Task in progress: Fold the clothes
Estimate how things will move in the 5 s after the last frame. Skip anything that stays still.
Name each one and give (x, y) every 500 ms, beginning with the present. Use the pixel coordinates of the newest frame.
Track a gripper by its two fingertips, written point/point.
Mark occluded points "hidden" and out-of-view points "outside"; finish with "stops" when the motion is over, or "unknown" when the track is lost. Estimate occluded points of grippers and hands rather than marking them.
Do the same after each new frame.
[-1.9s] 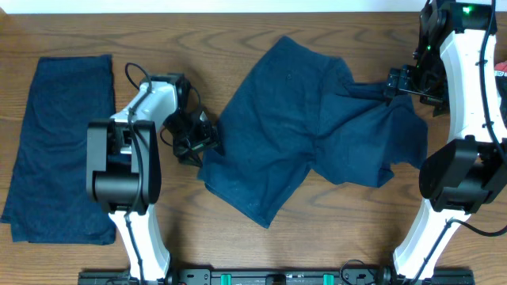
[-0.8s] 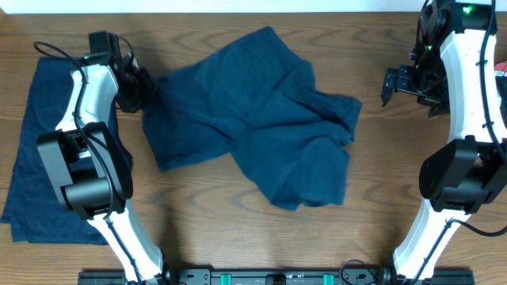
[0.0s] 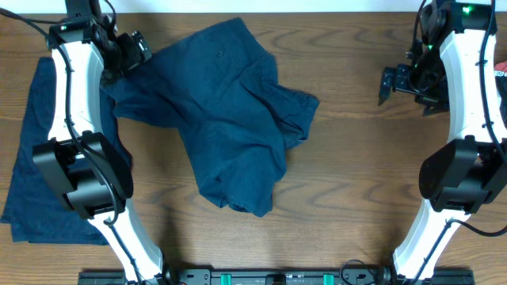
dark blue shorts: (223, 114) (223, 114) (223, 114) (254, 117) (285, 120) (298, 121) (299, 121) (292, 117) (280, 110) (258, 97) (247, 97)
robot's left gripper: (121, 78)/(151, 58) (140, 99)/(178, 82) (143, 120)/(182, 104) (139, 122)/(179, 106) (142, 122)/(183, 106) (190, 147)/(228, 140) (244, 193)/(280, 194) (241, 192)/(276, 192) (258, 187)/(258, 187) (178, 129)/(178, 129) (146, 119)/(174, 103)
robot's right gripper: (380, 101)/(422, 112) (325, 107)/(361, 107) (299, 104)/(330, 102) (293, 105)/(293, 105) (350, 97)/(350, 97) (392, 96)/(392, 96) (388, 96)/(388, 96) (389, 99)/(389, 99) (389, 101)/(389, 101) (378, 104)/(378, 104) (349, 107)/(349, 107)

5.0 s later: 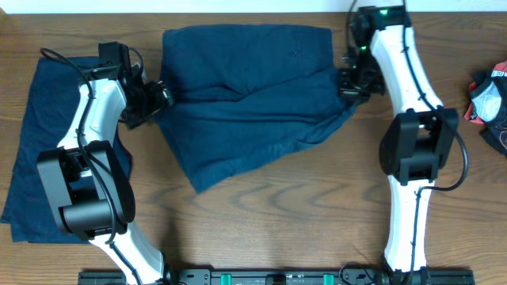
dark blue shorts: (247, 97) (248, 99) (249, 100) (250, 101) (250, 101) (250, 101) (251, 87) (271, 77) (321, 98) (306, 103) (286, 113)
robot's left gripper: (146, 119)/(174, 103) (146, 141)/(177, 121) (181, 184)/(212, 168) (207, 207)/(235, 187) (211, 202)/(233, 181) (229, 178)/(229, 177) (208, 167)/(209, 167) (176, 115)/(177, 115) (157, 84)/(158, 83) (116, 80)/(117, 79) (70, 102)/(72, 102)
robot's right gripper: (349, 107)/(349, 107) (350, 103)/(350, 103) (354, 100)/(354, 100) (354, 100)/(354, 100) (354, 100)/(354, 100) (354, 100)/(354, 100) (355, 90)/(355, 90) (380, 45)/(380, 45) (426, 32)/(426, 32) (443, 41)/(443, 41) (461, 71)/(461, 71)

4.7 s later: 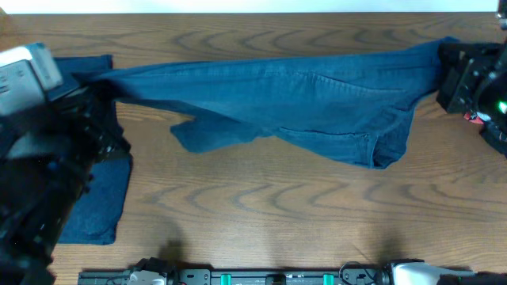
dark blue shorts: (293, 103) (280, 119) (268, 135) (276, 122) (287, 117) (286, 107) (284, 109) (280, 120) (277, 124) (282, 120) (285, 108)
robot's left gripper: (99, 80)/(100, 80) (51, 115)/(52, 115) (77, 83)/(78, 82) (155, 40)/(157, 39) (190, 54)/(191, 54) (189, 27)/(190, 27) (181, 38)/(182, 38) (179, 71)/(180, 71) (184, 80)/(185, 79) (185, 41)/(185, 40) (186, 36)/(186, 36)
robot's right gripper: (450, 46)/(450, 46) (466, 88)/(466, 88) (429, 73)/(429, 73) (382, 60)/(382, 60) (379, 66)/(379, 66) (377, 45)/(377, 45) (369, 51)/(369, 51) (372, 82)/(372, 82) (375, 85)/(375, 85) (375, 62)/(375, 62) (372, 36)/(372, 36)

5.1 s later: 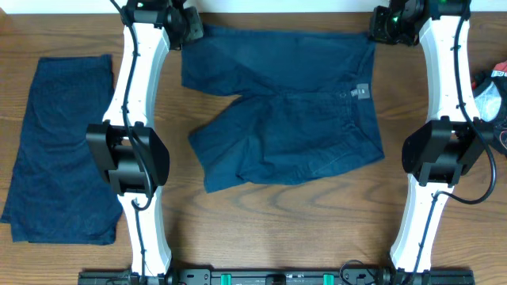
dark blue shorts: (285, 105) (286, 111) (286, 116) (290, 121) (305, 126) (305, 130) (304, 133) (303, 135) stops
robot's left gripper: (186, 30)/(187, 30) (185, 46)/(185, 46) (182, 64)/(183, 64) (188, 89)/(189, 89) (209, 93)/(210, 93) (210, 111)/(211, 111) (215, 142)/(216, 142) (213, 170)/(237, 166) (203, 146)/(239, 133) (199, 160)/(230, 142) (206, 167)/(230, 148)
robot's right gripper: (374, 32)/(374, 32) (373, 37)/(373, 37) (373, 63)/(373, 63) (382, 80)/(382, 80) (400, 81)/(400, 81) (398, 93)/(398, 93) (390, 131)/(390, 131) (369, 140)/(404, 147) (368, 122)/(408, 130) (372, 114)/(413, 120) (359, 118)/(400, 122)

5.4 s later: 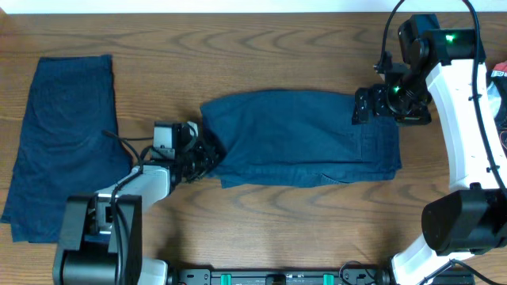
dark blue shorts: (303, 137) (283, 135) (260, 128) (260, 128) (260, 128) (260, 128) (260, 128) (260, 128) (260, 128) (263, 125) (273, 118)
robot's left gripper: (219, 159)/(224, 153) (197, 139)/(198, 139) (160, 114)/(185, 95) (162, 118)/(187, 104) (160, 135)/(190, 121) (159, 135)/(191, 121) (159, 135)/(191, 121) (159, 136)/(191, 121) stops
robot's right gripper: (355, 121)/(396, 124) (356, 125)/(397, 128) (354, 117)/(395, 119) (337, 130)/(372, 132) (318, 153)/(345, 155) (339, 158)/(369, 167) (327, 141)/(352, 148) (321, 145)/(352, 156) (333, 143)/(359, 154) (334, 138)/(334, 138) (356, 86)/(356, 86)

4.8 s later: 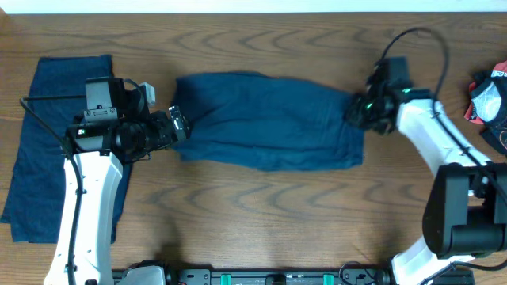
dark blue shorts: (268, 121) (280, 114) (285, 113) (290, 113) (292, 113) (293, 113) (297, 114) (299, 114) (298, 114) (292, 114) (285, 115)
robot's left gripper: (159, 138)/(192, 124) (160, 143)/(192, 128) (160, 146)/(193, 131) (160, 145)/(193, 132) (161, 151)/(194, 137) (161, 153)/(194, 139) stops
robot's right gripper: (350, 111)/(350, 111) (351, 90)/(351, 90) (366, 98)/(373, 103) (377, 106)/(406, 124) (365, 118)/(389, 131) (366, 114)/(385, 130) (377, 114)/(397, 132) (395, 101)/(421, 117) (393, 109)/(419, 126) (377, 105)/(390, 119) (364, 116)/(364, 116)

